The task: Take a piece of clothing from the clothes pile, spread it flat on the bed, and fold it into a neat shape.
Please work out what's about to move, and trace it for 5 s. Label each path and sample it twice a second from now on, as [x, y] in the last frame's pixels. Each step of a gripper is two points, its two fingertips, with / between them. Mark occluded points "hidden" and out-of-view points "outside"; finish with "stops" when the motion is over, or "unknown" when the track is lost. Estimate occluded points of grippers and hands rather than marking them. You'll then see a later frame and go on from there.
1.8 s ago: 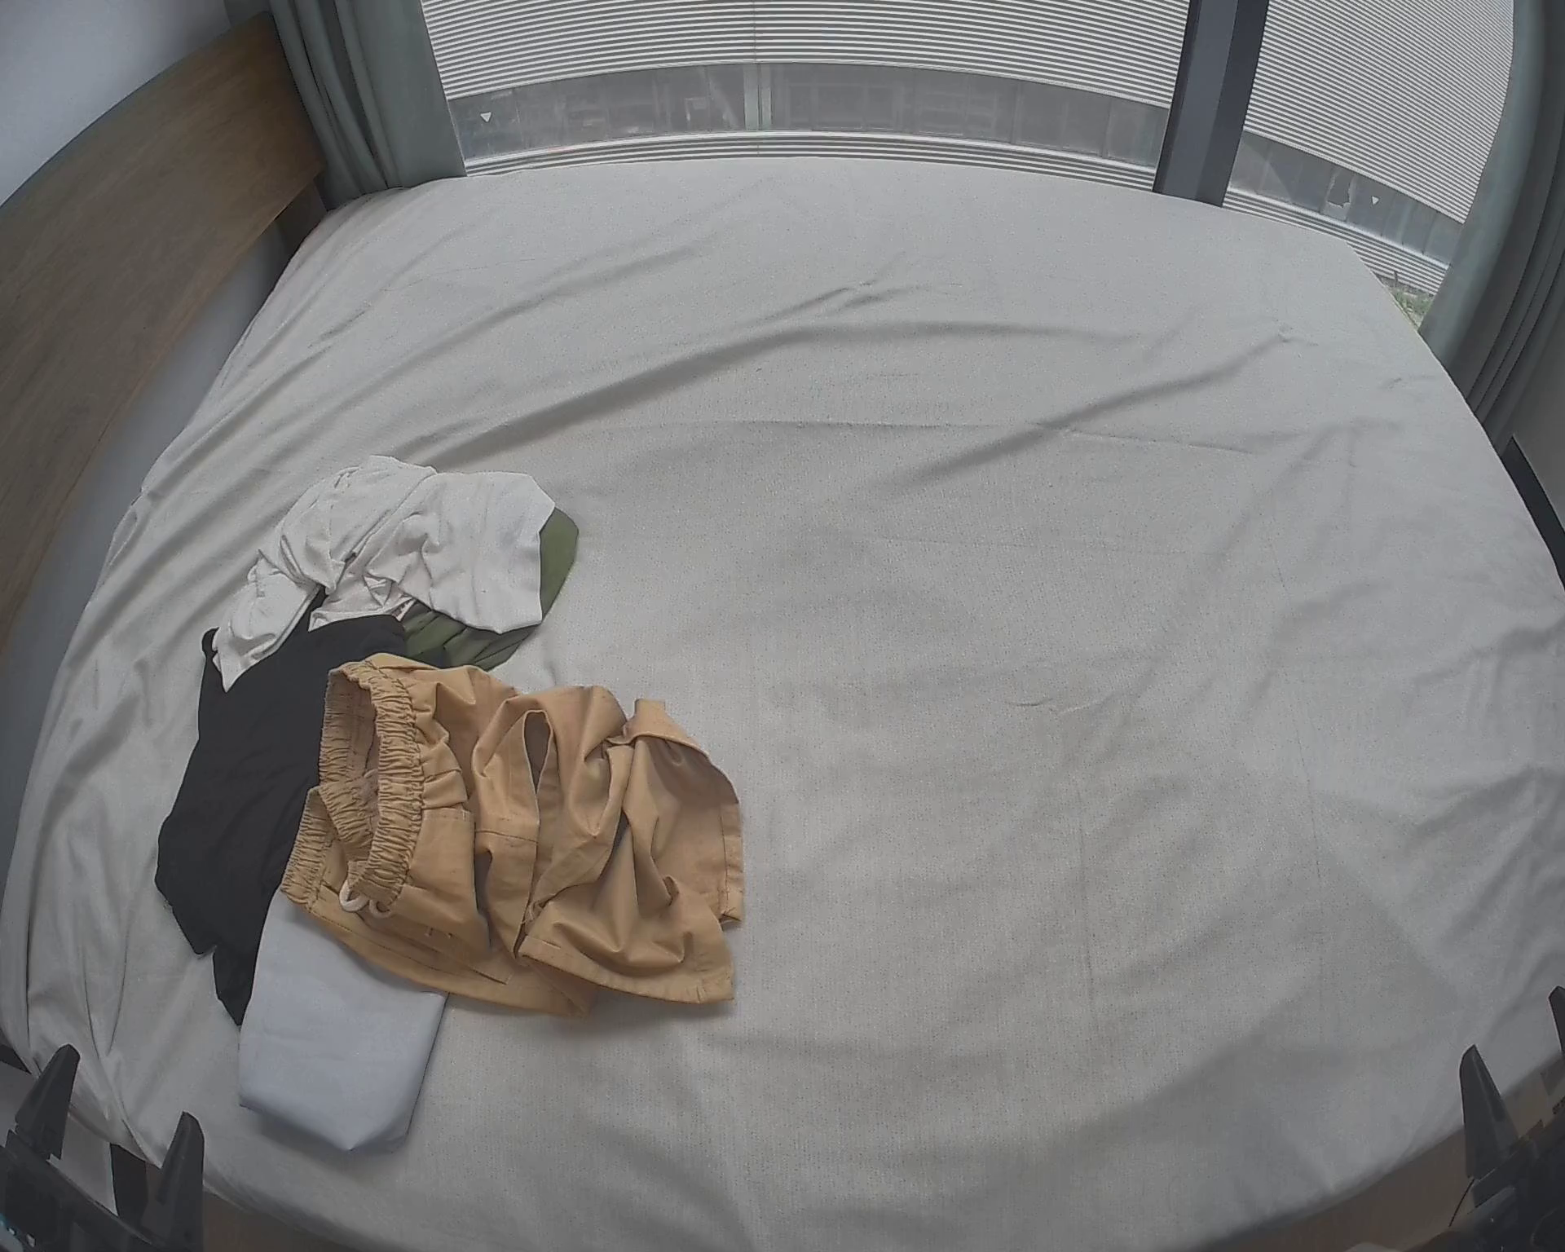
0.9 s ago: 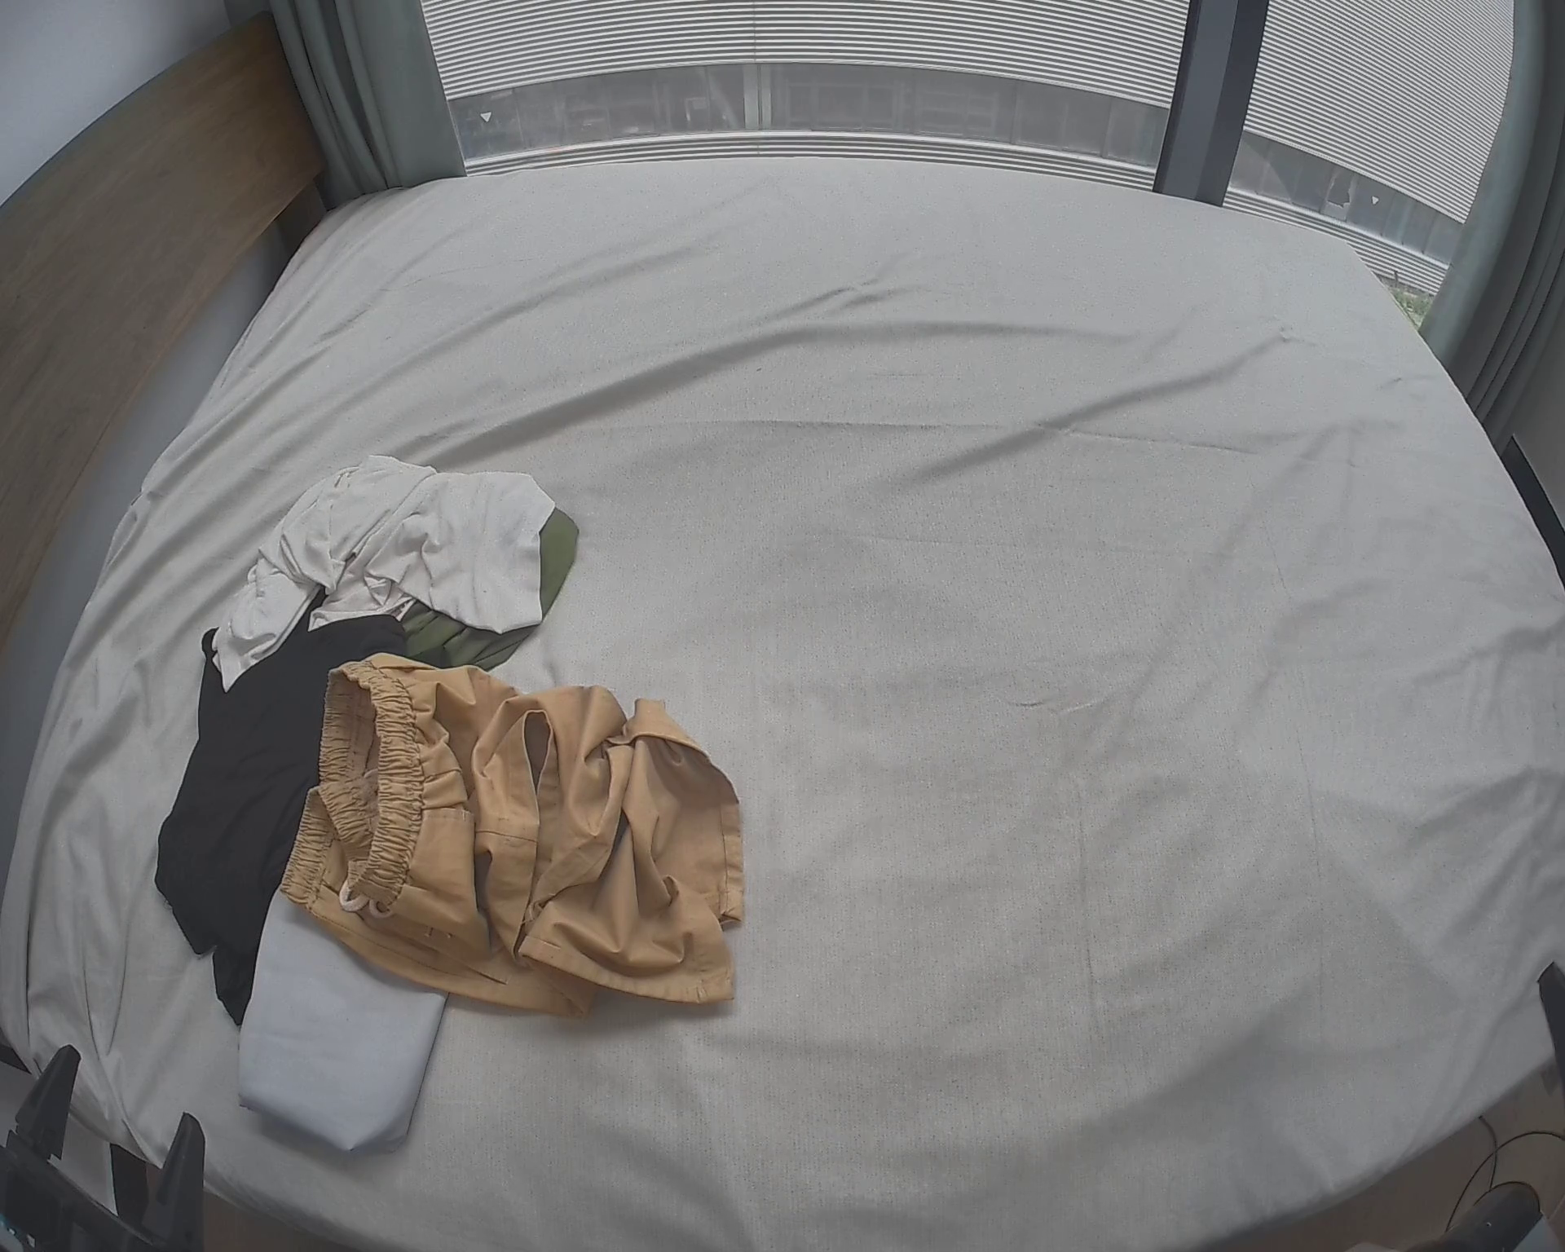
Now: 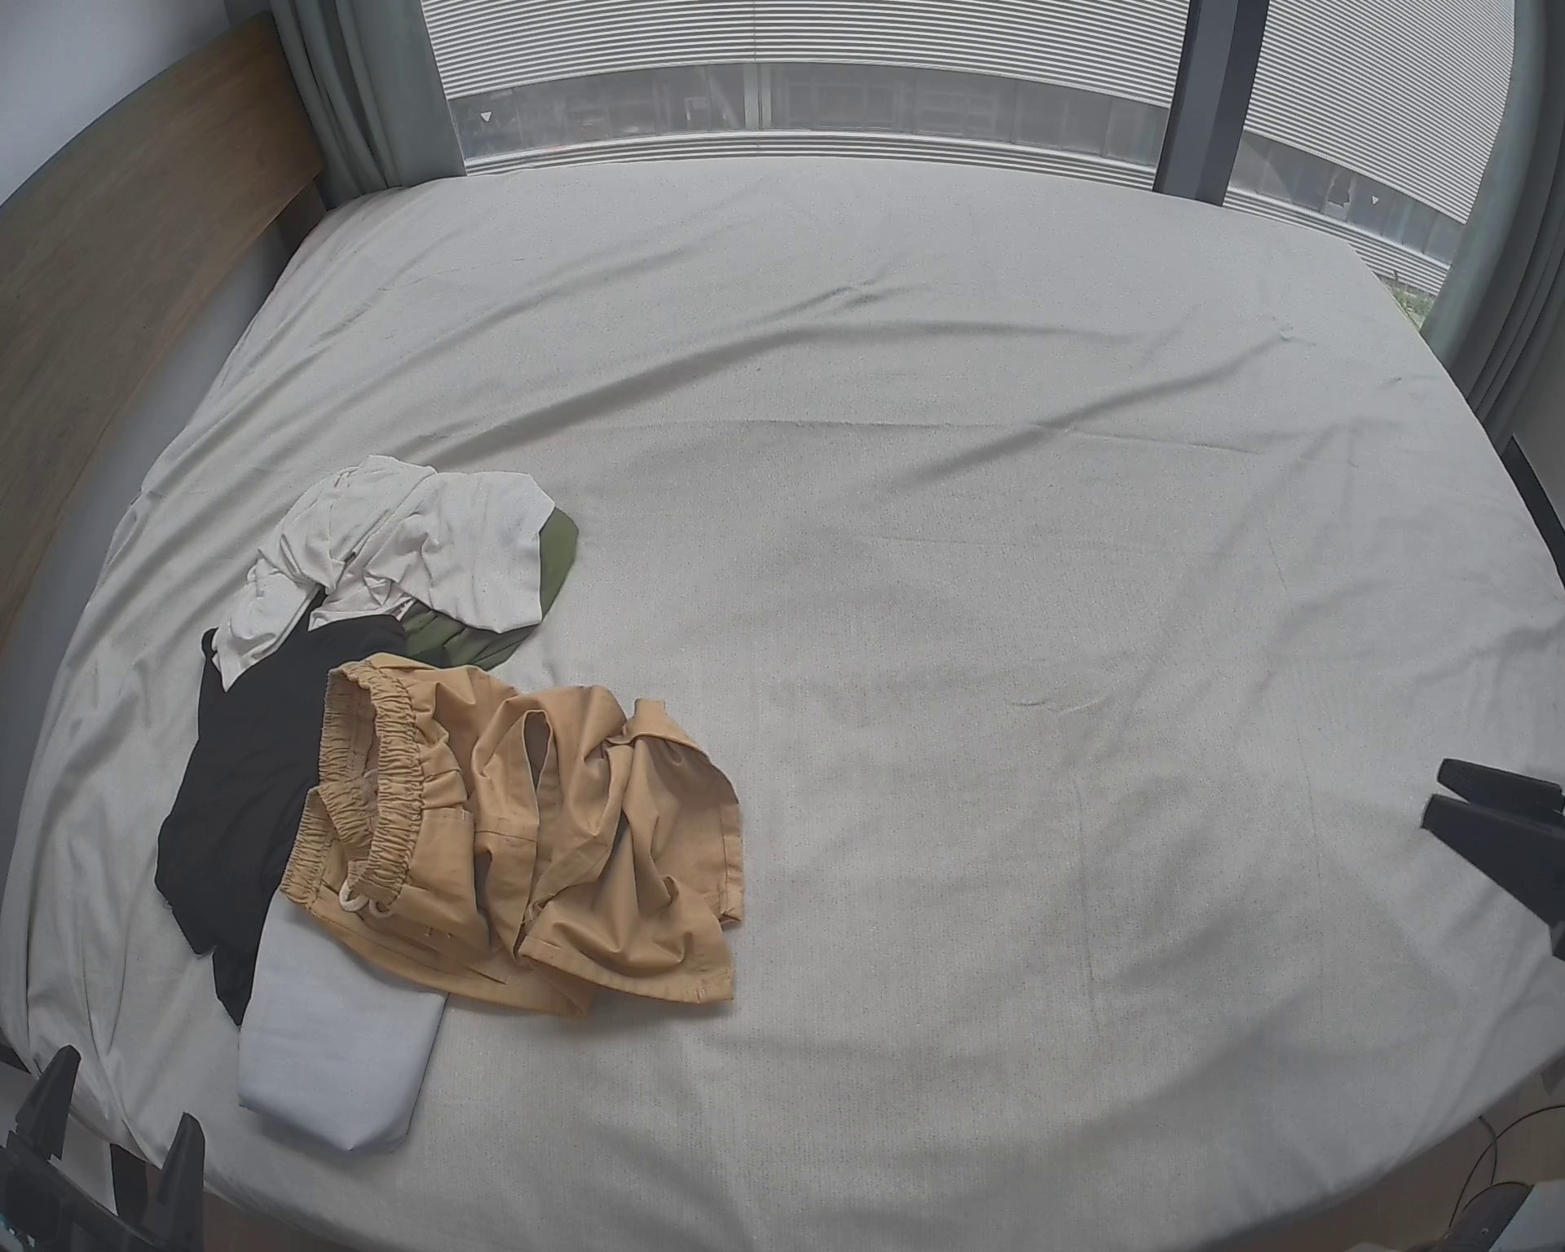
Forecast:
tan drawstring shorts: [521, 836] [521, 836] [521, 836] [521, 836] [521, 836] [521, 836] [521, 836] [521, 836] [530, 840] [543, 844] [558, 848]
robot's right gripper: [1423, 790]/[1438, 755] [1182, 788]/[1233, 757] [936, 830]/[1030, 797] [826, 864]/[932, 832] [751, 893]/[859, 860] [685, 922]/[790, 889] [649, 961]/[753, 927] [681, 949]/[699, 943] [741, 948]/[747, 946] [841, 915]/[847, 914] [890, 904]/[896, 903]

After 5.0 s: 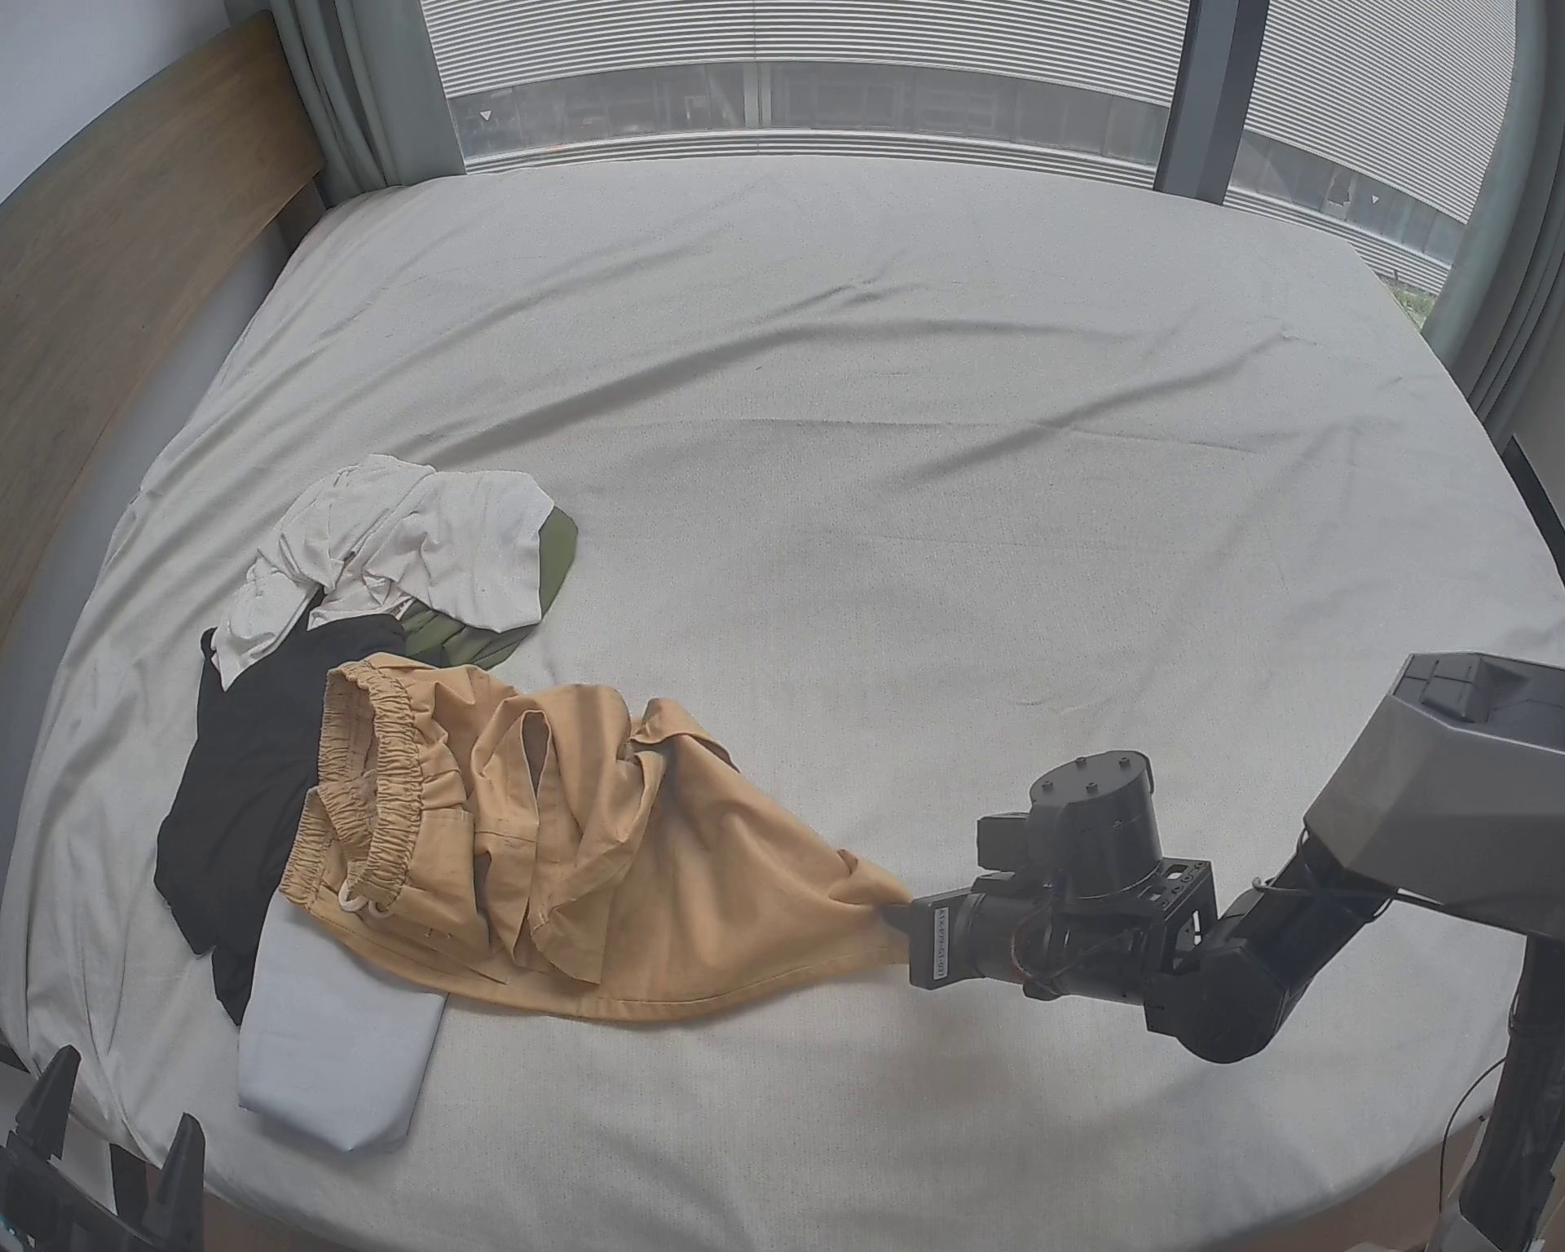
tan drawstring shorts: [558, 848] [589, 854] [634, 865] [688, 881] [741, 896] [790, 912] [831, 925] [851, 929] stops
robot's right gripper: [890, 904]/[896, 903] [947, 897]/[952, 896] [997, 912]/[1002, 911] [1071, 953]/[1076, 952] [1130, 959]/[1136, 958] [1182, 956]/[1187, 956] [1208, 956]/[1213, 956] [1196, 956]/[1251, 952] [1141, 843]/[1233, 824] [1052, 678]/[1137, 653] [969, 754]/[1044, 709]

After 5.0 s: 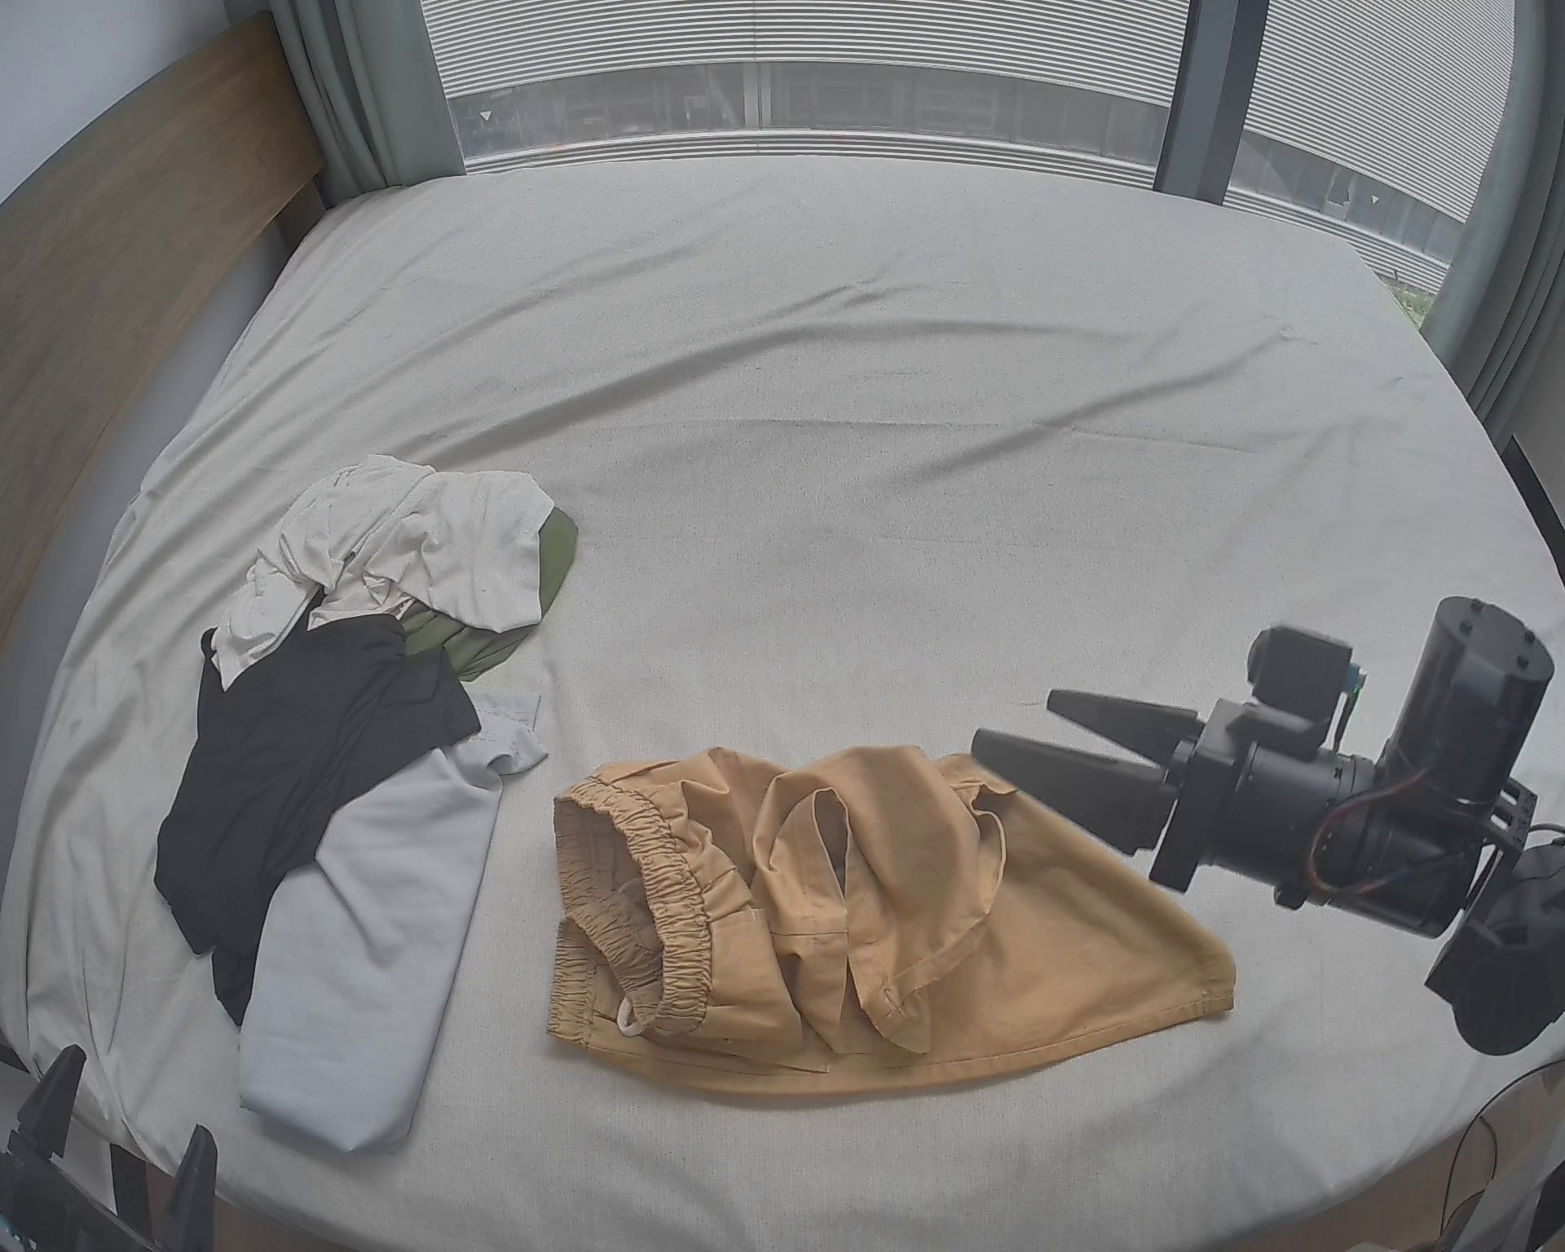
robot's left gripper: [79, 1048]/[199, 1127] outside/[76, 1049] outside [173, 668]/[226, 683] [323, 679]/[400, 693] [370, 705]/[455, 718] [392, 751]/[482, 770] [405, 764]/[496, 789] [409, 773]/[501, 800] [433, 794]/[527, 829] [438, 805]/[532, 842]
robot's right gripper: [969, 754]/[1044, 709] [883, 915]/[960, 849] [837, 983]/[915, 920] [781, 970]/[866, 922] [754, 934]/[844, 892] [760, 944]/[849, 904] [804, 931]/[815, 926] [847, 929]/[851, 927] [958, 869]/[961, 867] [1036, 872]/[1038, 871] [1048, 902]/[1051, 901]

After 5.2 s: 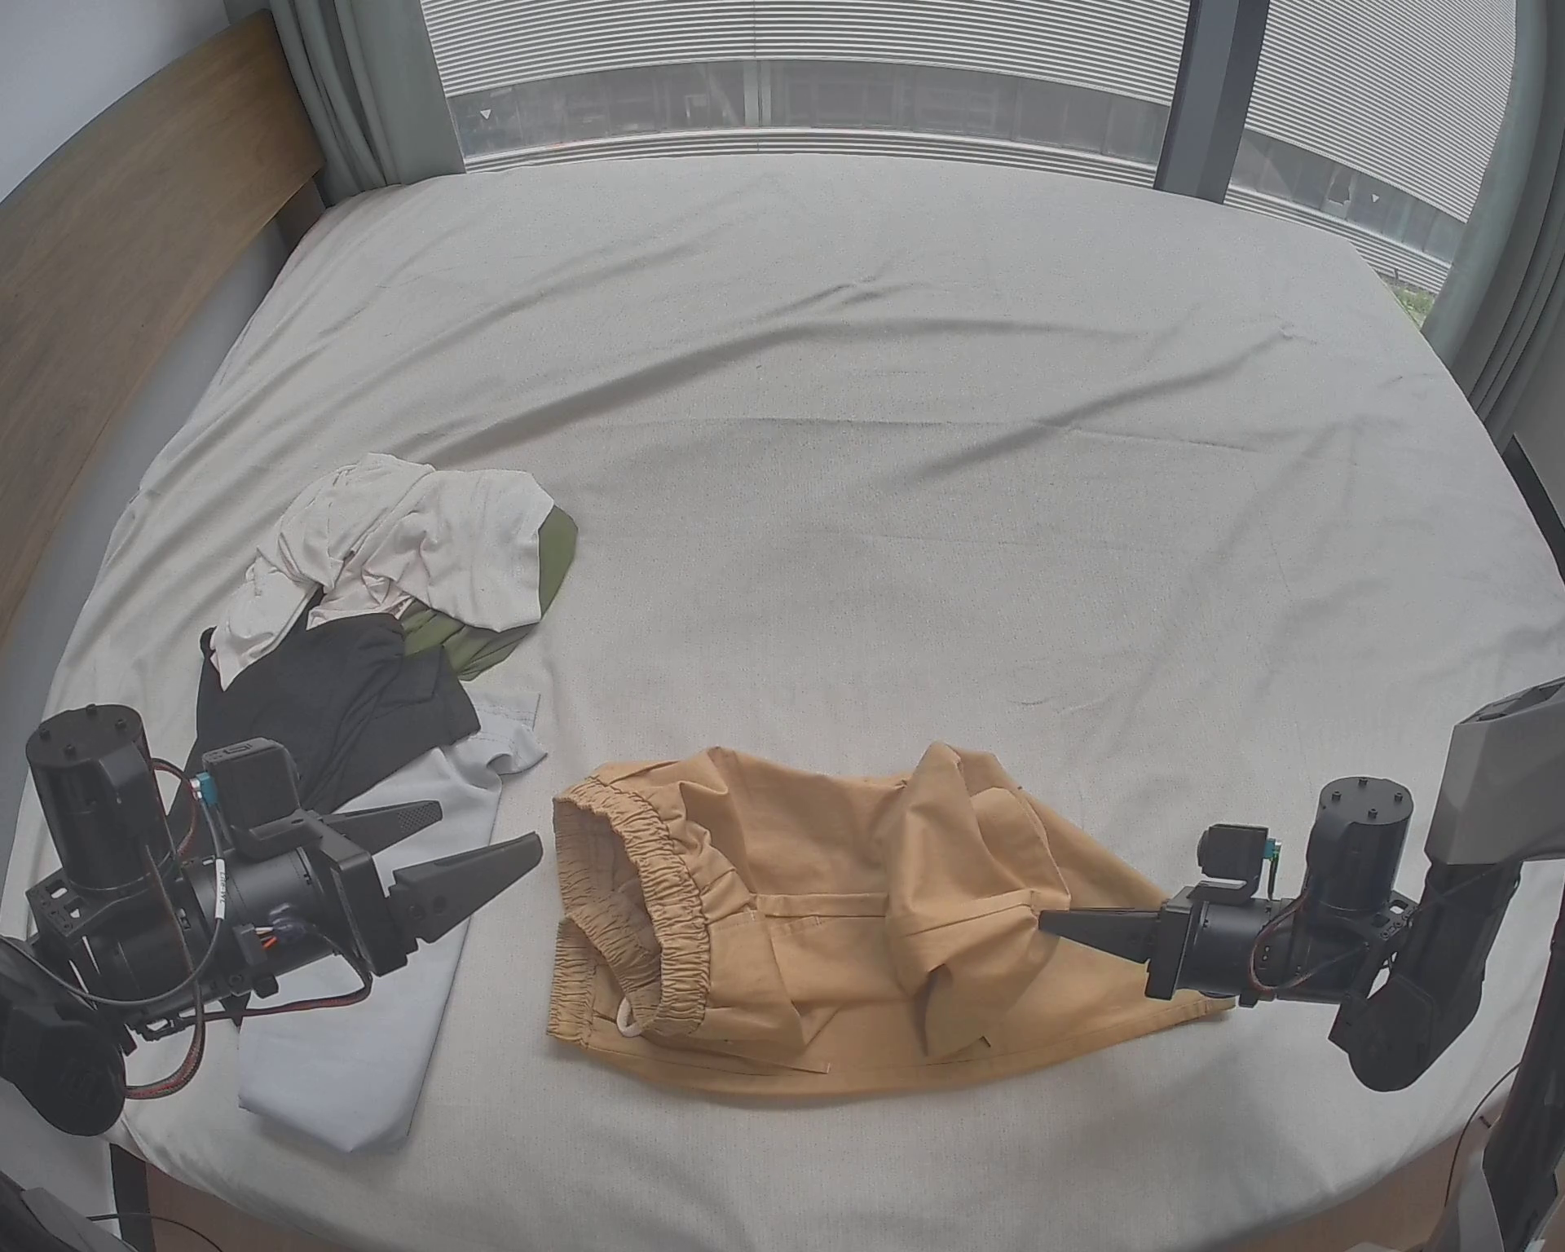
robot's left gripper: [438, 806]/[532, 844] [438, 794]/[532, 832] [441, 790]/[535, 829] [440, 785]/[534, 823] [438, 770]/[532, 808] [439, 768]/[532, 806] [440, 767]/[533, 805] [485, 711]/[580, 757] [526, 785]/[618, 820] [548, 819]/[640, 853] [598, 889]/[692, 920]
robot's right gripper: [1043, 914]/[1052, 910] [997, 943]/[1037, 913] [917, 974]/[966, 930] [849, 988]/[908, 942] [790, 964]/[854, 922] [783, 954]/[834, 923] [826, 936]/[830, 934] [942, 863]/[945, 861] [1038, 793]/[1040, 792] [1060, 798]/[1062, 797] [1061, 798]/[1063, 796]

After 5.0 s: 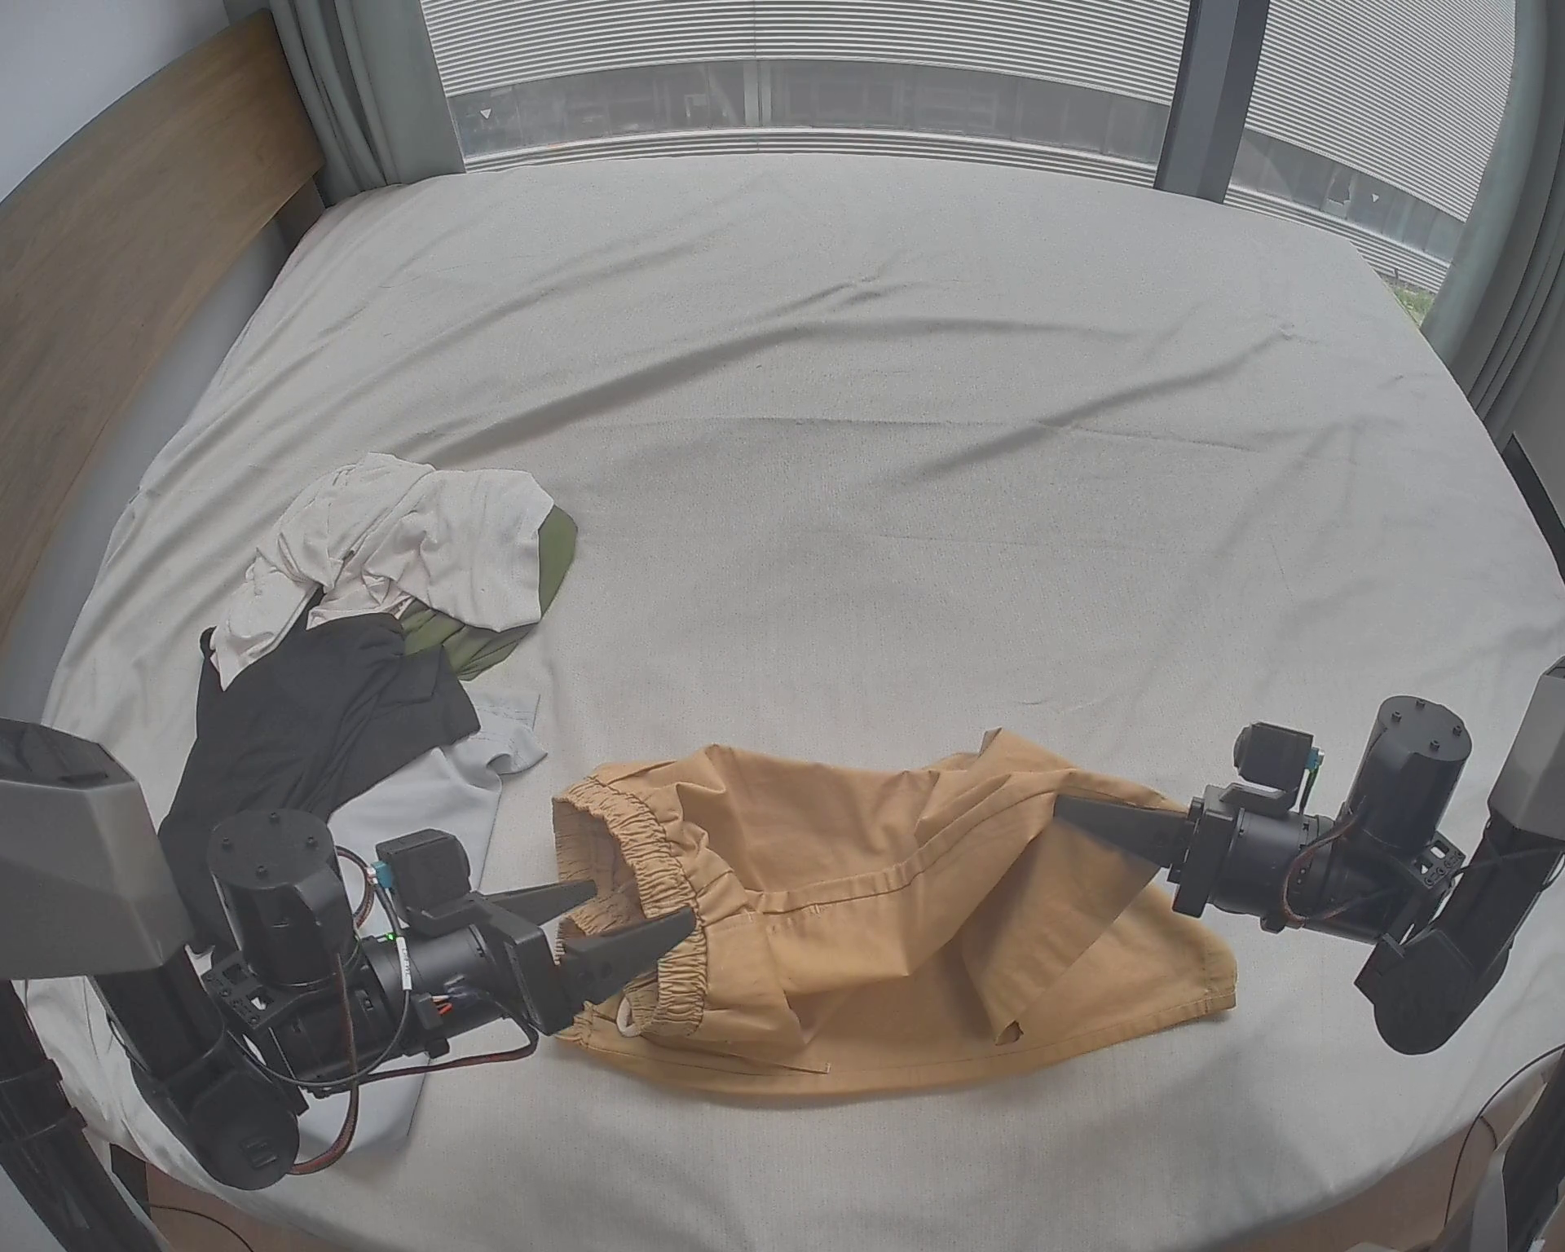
tan drawstring shorts: [873, 917] [873, 917] [875, 915] [875, 913] [875, 911] [875, 905] [875, 878] [880, 853] [886, 834] [891, 817] [896, 803]
robot's left gripper: [598, 889]/[692, 920] [651, 902]/[747, 923] [680, 903]/[780, 921] [711, 907]/[812, 927] [744, 890]/[772, 894] [737, 813]/[743, 813] [651, 690]/[657, 689] [618, 657]/[624, 656] [568, 621]/[572, 619] [547, 613]/[552, 611] [534, 602]/[539, 601]
robot's right gripper: [1061, 798]/[1063, 796] [1067, 792]/[1068, 791] [1074, 780]/[1075, 779] [1077, 777]/[1079, 776] [1077, 777]/[1079, 776] [1082, 774]/[1084, 773] [1122, 733]/[1123, 733] [1175, 676]/[1175, 676] [1221, 638]/[1220, 638] [1263, 613]/[1263, 614] [1290, 603]/[1290, 603]

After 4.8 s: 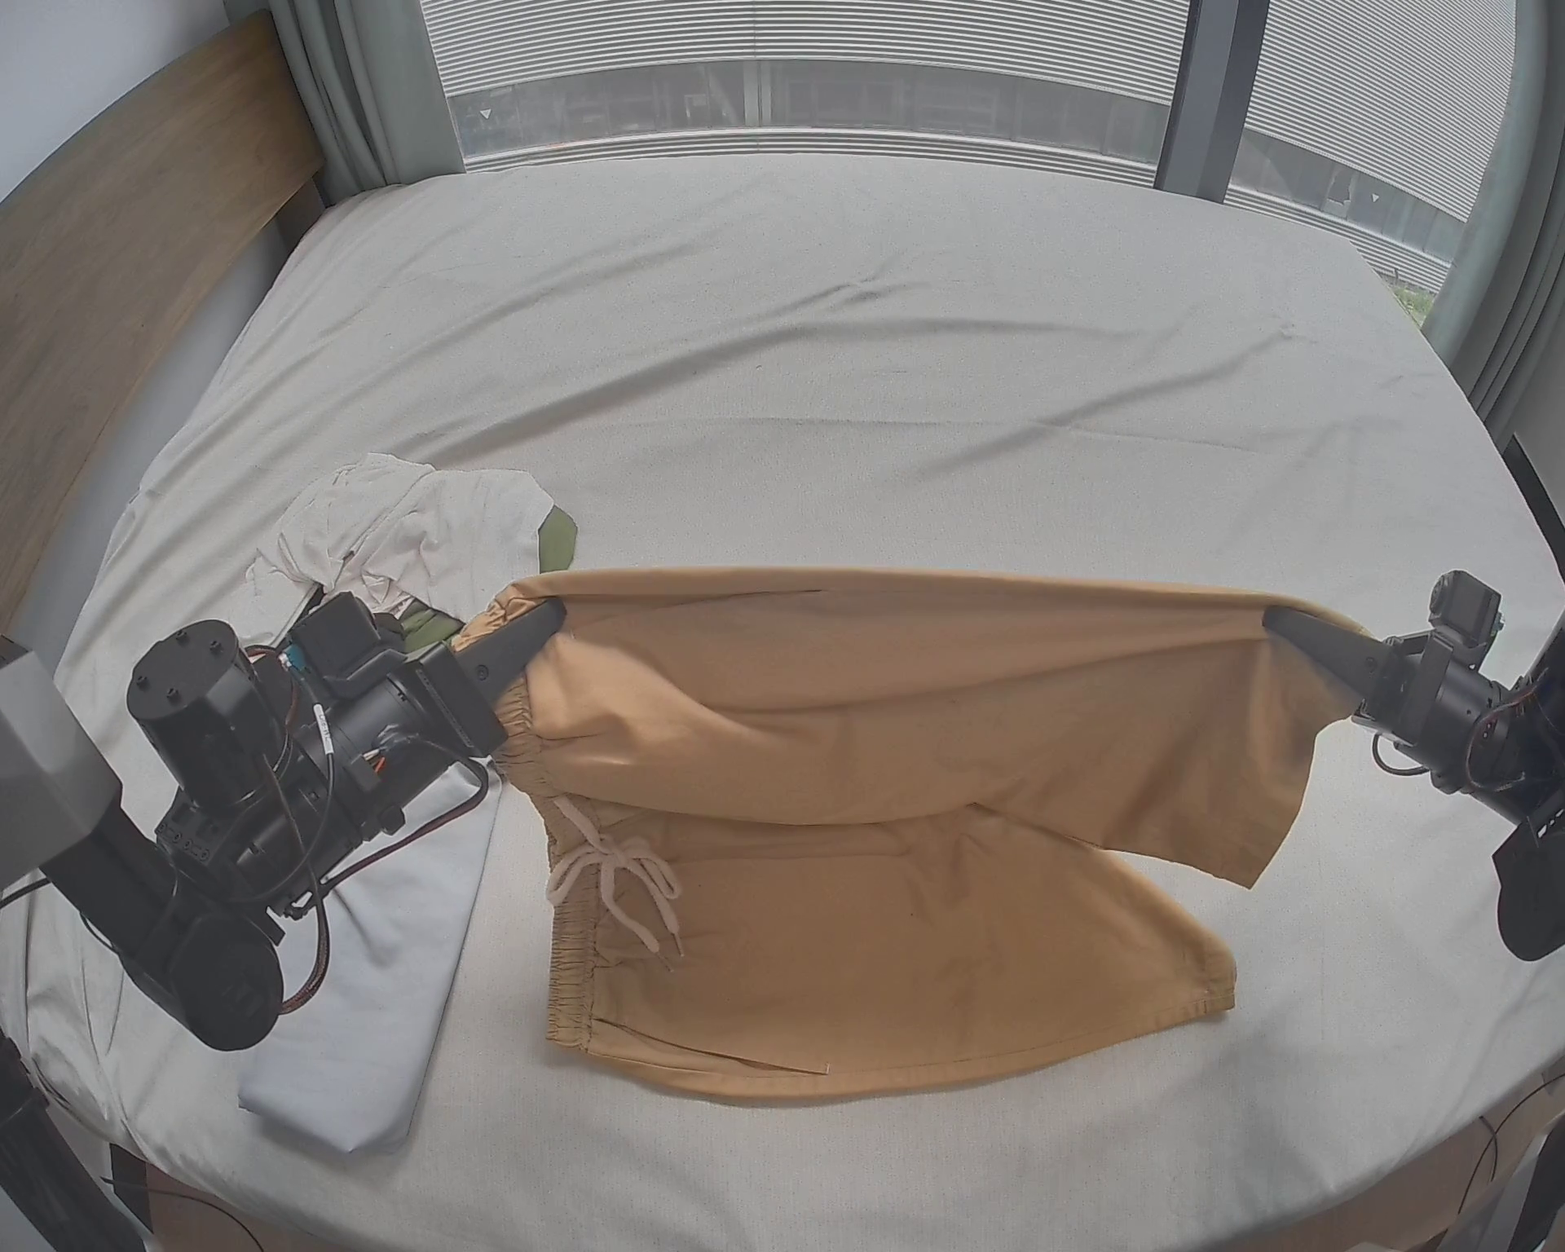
tan drawstring shorts: [895, 807] [897, 797] [894, 777] [890, 755] [885, 734] [882, 741] stops
robot's left gripper: [544, 607]/[549, 605] [534, 600]/[539, 598] [533, 589]/[537, 587] [510, 544]/[514, 542] [482, 522]/[486, 520] [495, 561]/[498, 559] [500, 542]/[504, 540] [499, 534]/[503, 532] [526, 521]/[530, 520] [558, 491]/[562, 489] [582, 505]/[586, 503]
robot's right gripper: [1279, 604]/[1278, 605] [1295, 598]/[1294, 599] [1317, 580]/[1316, 581] [1353, 536]/[1351, 537] [1385, 496]/[1382, 497] [1383, 504]/[1380, 505] [1346, 531]/[1345, 533] [1317, 487]/[1316, 489] [1272, 499]/[1271, 501] [1241, 488]/[1240, 489] [1211, 495]/[1210, 496]

